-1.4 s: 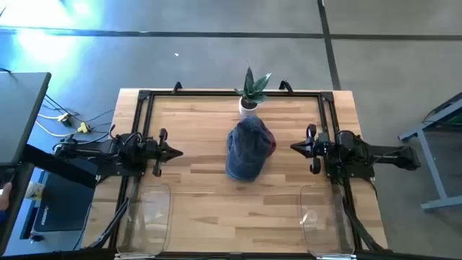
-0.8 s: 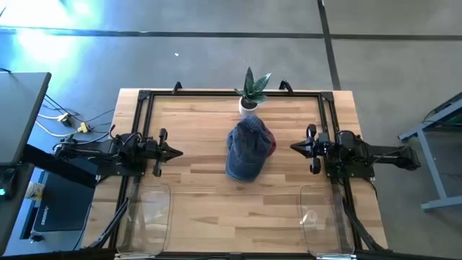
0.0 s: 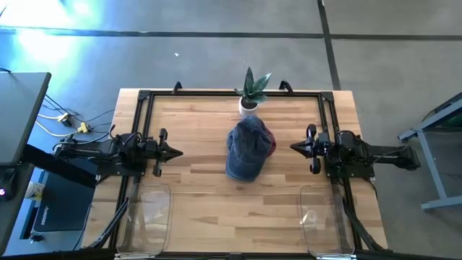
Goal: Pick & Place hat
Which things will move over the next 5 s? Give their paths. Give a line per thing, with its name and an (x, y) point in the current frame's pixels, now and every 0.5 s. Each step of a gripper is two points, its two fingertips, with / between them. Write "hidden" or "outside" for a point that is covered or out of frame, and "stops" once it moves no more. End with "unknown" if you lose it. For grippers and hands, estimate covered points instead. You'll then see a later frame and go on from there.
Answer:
dark blue denim cap: (248, 148) (248, 148) (248, 148) (248, 148) (248, 149) (248, 147) (251, 141) (254, 134) (261, 123) (256, 120) (256, 118)
robot's left gripper: (184, 155)/(184, 156) (184, 151)/(184, 151) (196, 137)/(196, 137) (238, 118)/(242, 122) (243, 122)/(246, 131) (231, 124)/(234, 132) (236, 125)/(238, 128) (249, 116)/(249, 117) (253, 114)/(253, 114) (251, 109)/(251, 109) (251, 109)/(251, 109)
robot's right gripper: (291, 147)/(291, 147) (291, 147)/(291, 147) (291, 147)/(291, 147) (291, 147)/(291, 147) (290, 147)/(290, 147) (290, 147)/(290, 147) (290, 147)/(290, 147) (290, 147)/(290, 147) (293, 141)/(293, 141) (312, 123)/(312, 123) (276, 131)/(278, 119)

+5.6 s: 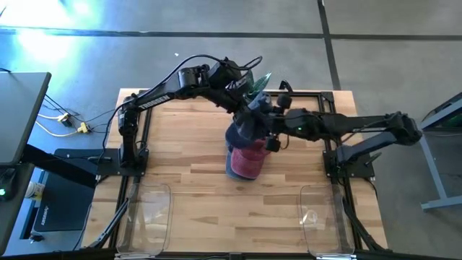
dark blue denim cap: (250, 121) (250, 149) (257, 155) (260, 156) (261, 155) (258, 157) (249, 166) (250, 168) (262, 172) (277, 178) (280, 182)
robot's left gripper: (254, 117)/(254, 117) (247, 119)/(246, 122) (244, 125)/(241, 133) (260, 132)/(255, 143) (265, 144)/(259, 158) (254, 163)/(253, 164) (252, 165)/(252, 165) (252, 166)/(252, 166) (251, 163)/(251, 163) (252, 139)/(247, 147) (270, 155)/(263, 166)
robot's right gripper: (255, 124)/(257, 116) (259, 149)/(259, 149) (264, 152)/(263, 152) (265, 152)/(265, 152) (267, 150)/(267, 150) (269, 153)/(269, 153) (281, 150)/(275, 136) (272, 165)/(264, 152) (288, 178)/(287, 178) (281, 176)/(281, 176) (280, 175)/(280, 175)

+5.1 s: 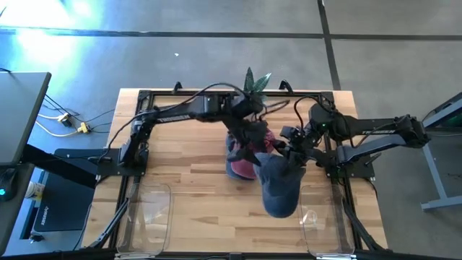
dark blue denim cap: (280, 183) (285, 177) (281, 175) (274, 174) (264, 173) (263, 172) (262, 172) (280, 178) (308, 187) (323, 194) (326, 208)
robot's left gripper: (265, 154)/(259, 164) (272, 157)/(262, 163) (271, 175)/(263, 179) (261, 173)/(261, 173) (263, 172)/(263, 172) (264, 170)/(264, 170) (259, 172)/(259, 172) (265, 156)/(260, 160) (253, 131)/(252, 138) (254, 136)/(253, 144) (254, 136)/(253, 144)
robot's right gripper: (282, 175)/(282, 175) (292, 170)/(292, 170) (299, 167)/(299, 167) (297, 170)/(296, 169) (293, 154)/(284, 149) (282, 160)/(272, 153) (280, 162)/(279, 161) (294, 170)/(294, 170) (325, 186)/(325, 186) (331, 192)/(331, 192) (336, 216)/(336, 216)

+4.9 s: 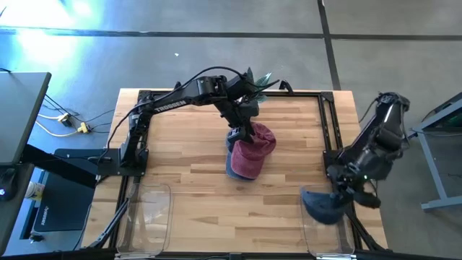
dark blue denim cap: (326, 206) (326, 218) (322, 220) (321, 216) (322, 214) (324, 216) (325, 216) (326, 216) (326, 216) (321, 218) (319, 219)
robot's left gripper: (254, 136)/(253, 144) (254, 140)/(253, 148) (254, 143)/(253, 151) (256, 143)/(254, 151) (261, 140)/(260, 148) stops
robot's right gripper: (336, 210)/(336, 210) (336, 226)/(336, 226) (324, 217)/(324, 217) (325, 206)/(325, 205) (327, 206)/(323, 197) (349, 216)/(343, 209) (351, 206)/(349, 203) (351, 191)/(351, 191) (354, 203)/(354, 203) (336, 203)/(336, 203) (343, 203)/(343, 203)

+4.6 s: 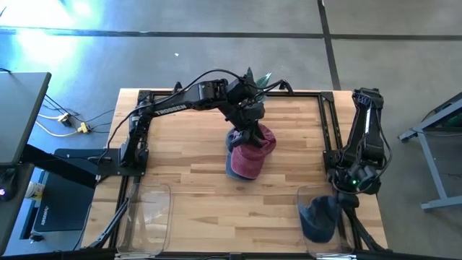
robot's left gripper: (263, 140)/(261, 148) (263, 140)/(261, 148) (256, 142)/(255, 150) (252, 149)/(250, 158) (250, 152)/(247, 161) (251, 147)/(249, 157) stops
robot's right gripper: (335, 204)/(335, 204) (347, 201)/(347, 201) (332, 227)/(332, 227) (298, 216)/(298, 216) (299, 202)/(299, 202) (326, 211)/(326, 211) (322, 199)/(321, 192) (317, 200)/(316, 192) (319, 204)/(318, 195) (317, 204)/(315, 197) (326, 200)/(326, 190)

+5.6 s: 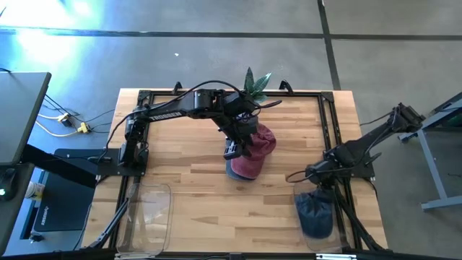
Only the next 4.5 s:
dark blue denim cap: (314, 213) (314, 212) (311, 208) (310, 209) (310, 209) (310, 208) (311, 206) (310, 204) (311, 206) (314, 210)
robot's right gripper: (322, 198)/(324, 191) (321, 196)/(321, 195) (327, 195)/(327, 194) (320, 197)/(319, 189) (314, 193)/(316, 185) (313, 194)/(317, 188) (309, 200)/(309, 200) (319, 194)/(318, 192) (311, 191)/(308, 185) (319, 203)/(318, 202)

